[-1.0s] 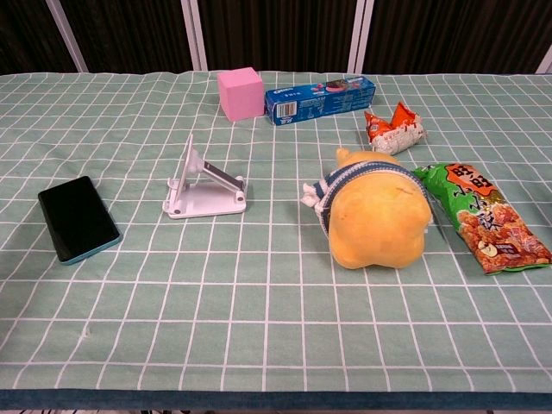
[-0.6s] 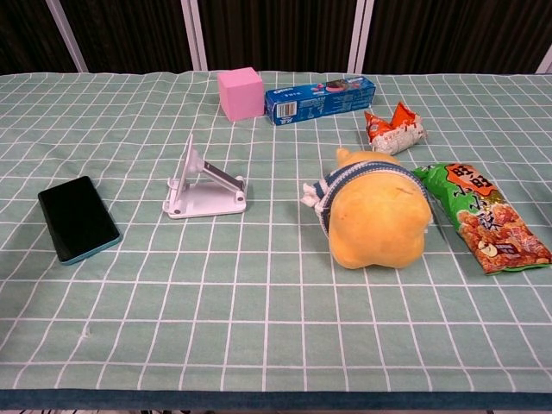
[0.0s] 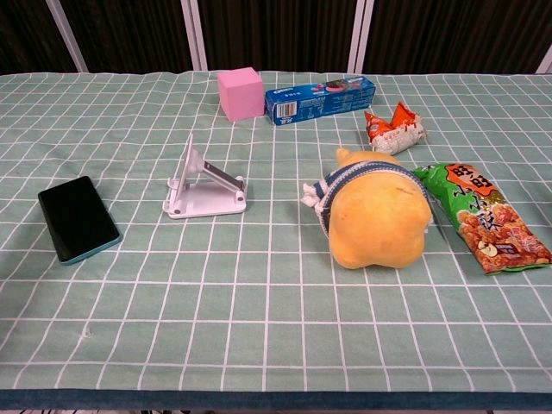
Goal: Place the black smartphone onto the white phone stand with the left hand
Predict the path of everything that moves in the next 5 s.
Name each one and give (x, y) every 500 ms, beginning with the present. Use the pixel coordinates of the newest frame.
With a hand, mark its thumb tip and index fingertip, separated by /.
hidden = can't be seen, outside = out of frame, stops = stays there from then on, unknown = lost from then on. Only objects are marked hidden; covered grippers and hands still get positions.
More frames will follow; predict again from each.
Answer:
black smartphone: (78, 219) (78, 219) (78, 219) (78, 219) (78, 219) (81, 215) (81, 209) (82, 167) (104, 119) (138, 117) (159, 127)
left robot hand: outside (0, 177)/(46, 109) (9, 225)/(100, 157) (36, 244)/(118, 184) (50, 249)/(120, 200) (61, 243)/(116, 206) (60, 235)/(115, 198) (63, 195)/(112, 152) (97, 148)/(118, 97) (139, 133)/(148, 91) (162, 133)/(167, 100)

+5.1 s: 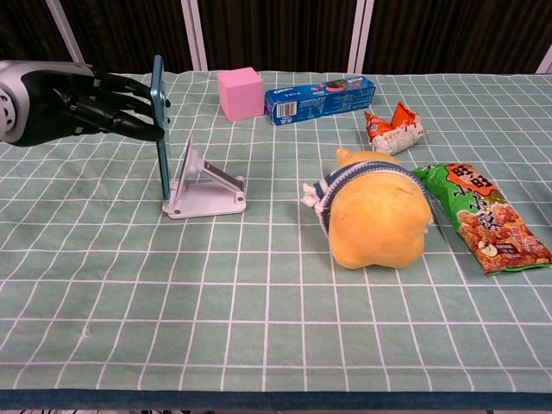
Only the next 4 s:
black smartphone: (161, 131) (166, 139) (173, 143) (176, 146) (176, 148) (179, 147) (193, 143) stops
left robot hand: (164, 135)/(169, 104) (169, 140)/(174, 111) (175, 143)/(180, 116) (178, 147)/(183, 120) (179, 148)/(182, 122) (177, 148)/(179, 119) (171, 147)/(170, 104) (163, 141)/(163, 94) (48, 134)/(52, 43)

